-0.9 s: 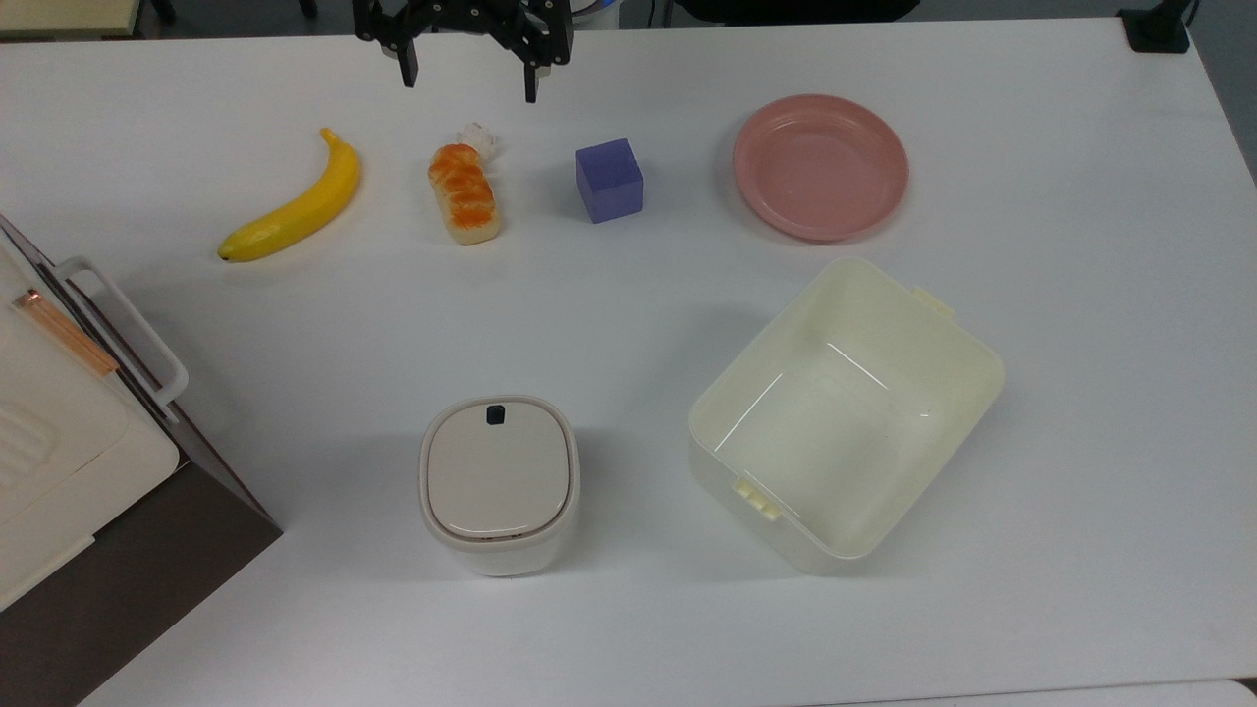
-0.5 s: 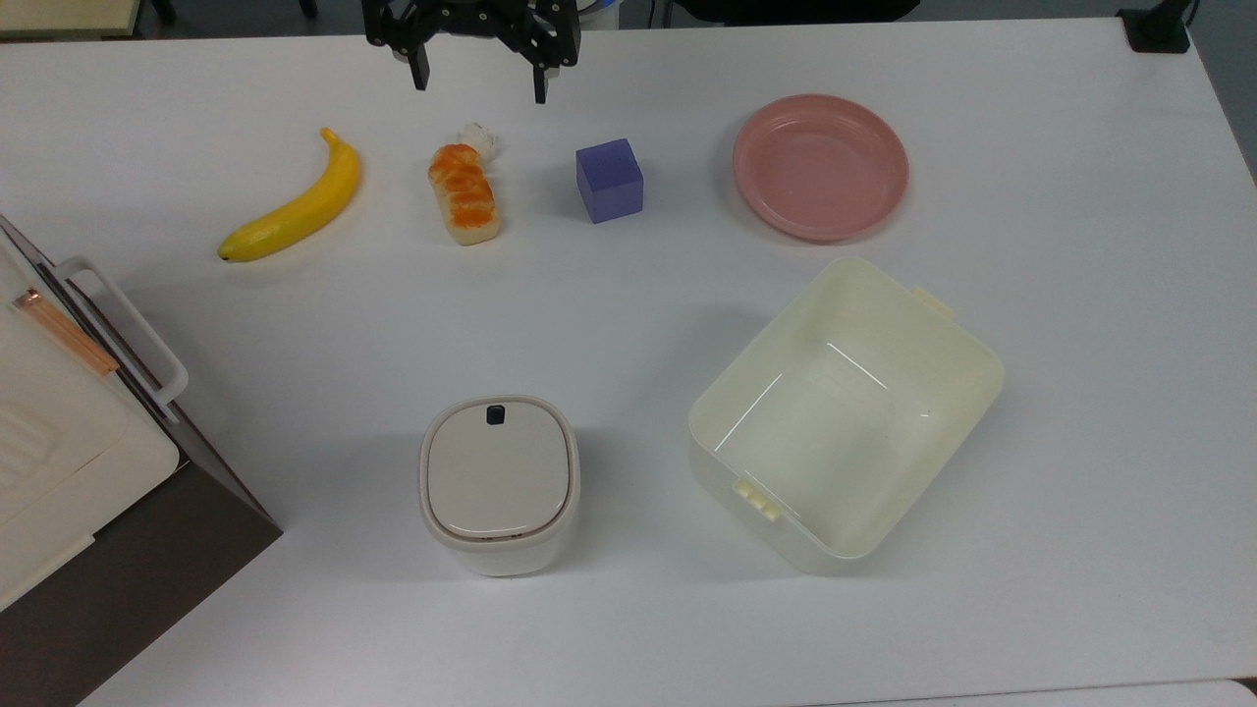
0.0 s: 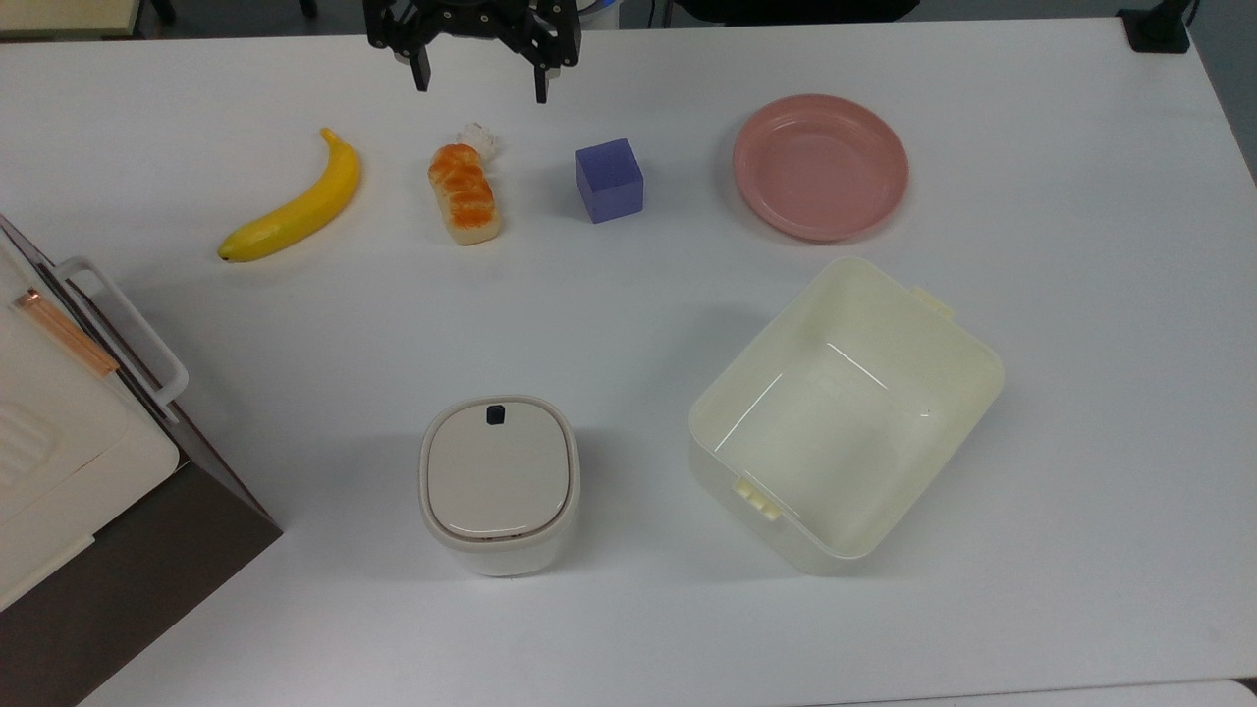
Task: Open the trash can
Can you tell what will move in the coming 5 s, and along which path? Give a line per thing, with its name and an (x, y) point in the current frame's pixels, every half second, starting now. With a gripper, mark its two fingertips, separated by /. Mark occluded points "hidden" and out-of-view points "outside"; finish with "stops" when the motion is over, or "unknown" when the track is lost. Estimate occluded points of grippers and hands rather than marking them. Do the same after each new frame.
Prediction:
gripper: (430, 86)/(538, 97) (430, 86)/(538, 93) (431, 87)/(539, 94) (434, 99)/(543, 106) (436, 101)/(544, 107) (464, 128)/(543, 132) (524, 246)/(525, 247) (522, 310)/(525, 311) (520, 385)/(523, 386) (492, 404)/(496, 407) (479, 412)/(484, 415)

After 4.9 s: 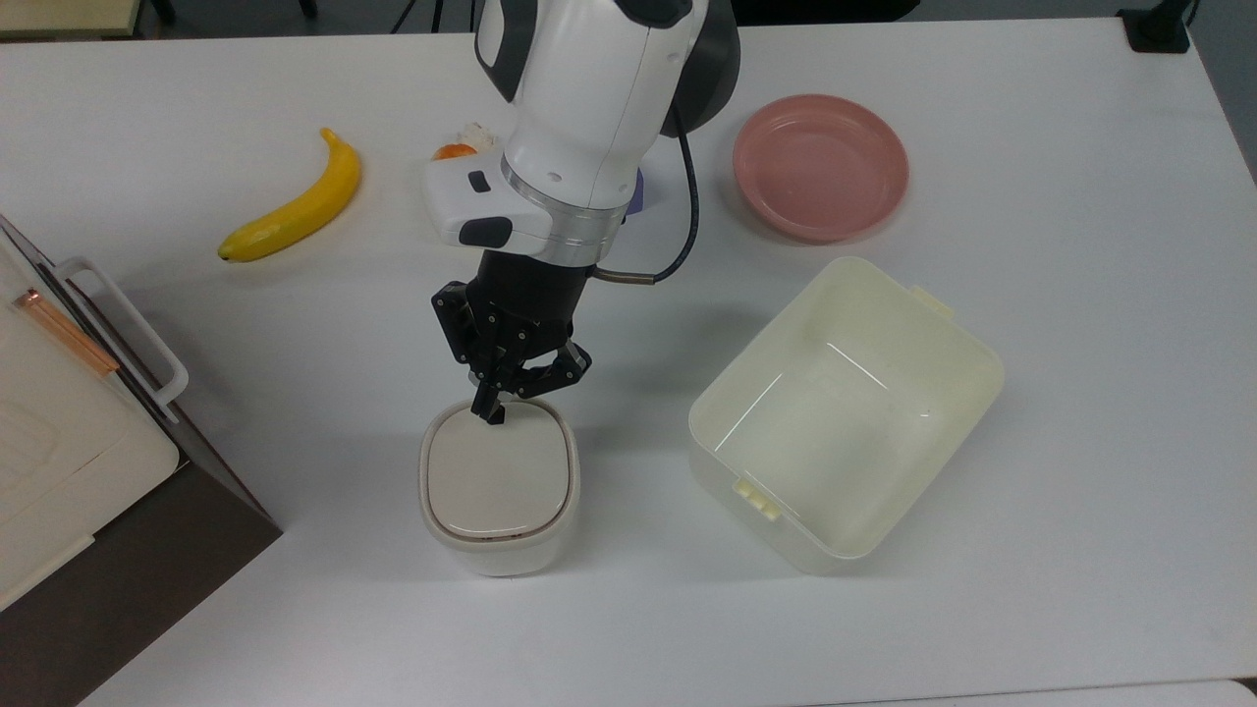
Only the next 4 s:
gripper: (480, 410)/(485, 413) (476, 415)/(481, 418) (469, 413)/(474, 416) (348, 319)/(354, 322) (386, 213)/(393, 215) (430, 67)/(444, 67) (450, 64)/(479, 64) (405, 52)/(516, 51) (405, 42)/(518, 40)

